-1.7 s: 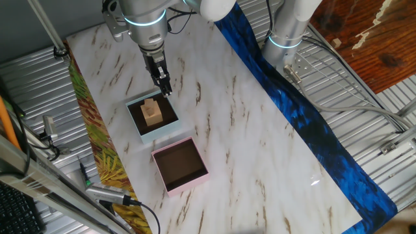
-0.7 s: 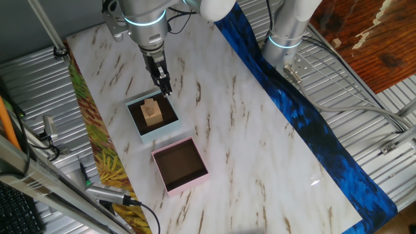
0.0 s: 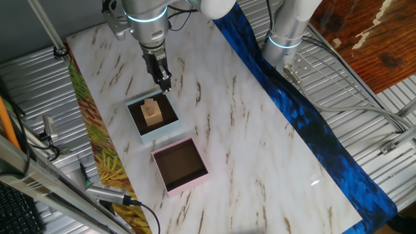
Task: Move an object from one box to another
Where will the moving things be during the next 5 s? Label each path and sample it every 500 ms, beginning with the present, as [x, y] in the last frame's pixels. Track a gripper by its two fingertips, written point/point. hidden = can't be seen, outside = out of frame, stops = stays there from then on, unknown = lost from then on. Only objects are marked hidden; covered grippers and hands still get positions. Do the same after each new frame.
gripper: [166, 93]/[155, 77] [162, 89]/[159, 85] [161, 87]/[160, 86] [161, 87]/[160, 86] [161, 87]/[160, 86] [161, 87]/[160, 86] [160, 86]/[160, 86] [160, 87]/[160, 87] [160, 86]/[160, 86] [160, 86]/[160, 86] [151, 87]/[151, 87]

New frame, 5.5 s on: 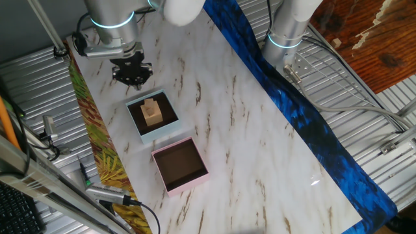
gripper: [138, 88]/[138, 88] [139, 89]/[139, 89] [139, 89]/[139, 89] [145, 95]/[137, 97] [154, 98]/[132, 103] [154, 98]/[133, 102] [155, 99]/[134, 103] [157, 99]/[135, 102] [157, 101]/[136, 104] [157, 101]/[138, 104] [154, 102]/[141, 104]

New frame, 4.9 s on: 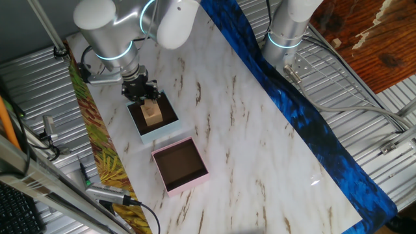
small wooden cube: [149, 105] [148, 104] [147, 99] [147, 96] [146, 91] [146, 88] [148, 98] [152, 116] [154, 120] [155, 121] [160, 126]
gripper: [154, 102]/[141, 104] [151, 102]/[144, 103] [151, 97]/[143, 98] [151, 89]/[143, 90] [150, 85]/[142, 86] [150, 85]/[142, 86] [153, 103]/[145, 103] [159, 120]/[151, 119] [158, 117]/[150, 116] [158, 116]/[150, 117] [162, 123]/[154, 124]

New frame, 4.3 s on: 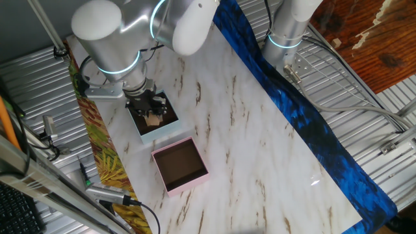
small wooden cube: [153, 120] [158, 124] [162, 129] [166, 134] [170, 139] [174, 144] [176, 148] stops
gripper: [158, 117]/[150, 117] [159, 117]/[150, 117] [164, 128]/[156, 128] [171, 131]/[163, 131] [175, 134]/[166, 134] [178, 141]/[170, 141] [182, 146]/[173, 146] stops

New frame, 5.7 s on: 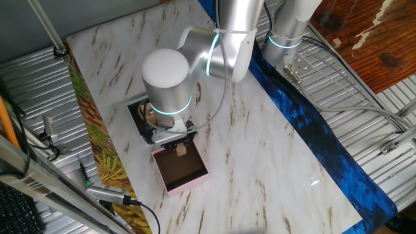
gripper: [183, 146]/[175, 149] [187, 145]/[180, 148] [187, 147]/[180, 150] [187, 148]/[180, 151] [189, 147]/[178, 151] [190, 145]/[179, 149] [191, 142]/[183, 144] [188, 144]/[188, 144] [185, 140]/[185, 140] [167, 127]/[167, 127] [157, 120]/[157, 120]

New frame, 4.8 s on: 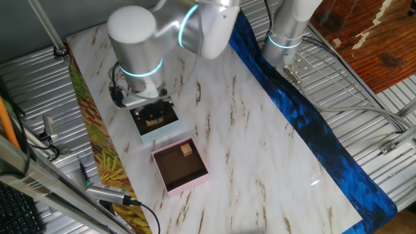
narrow wooden peg: hidden hidden hidden [150, 112] [150, 112] [150, 112] [150, 111] [151, 111] [153, 114] [156, 119] [164, 133]
gripper: [157, 121]/[157, 121] [157, 120]/[157, 120] [158, 121]/[158, 122] [155, 113]/[148, 115] [154, 109]/[144, 113] [154, 110]/[144, 114] [151, 112]/[147, 113] [153, 110]/[148, 111] [157, 119]/[153, 121] [158, 119]/[153, 121] [166, 135]/[161, 136]

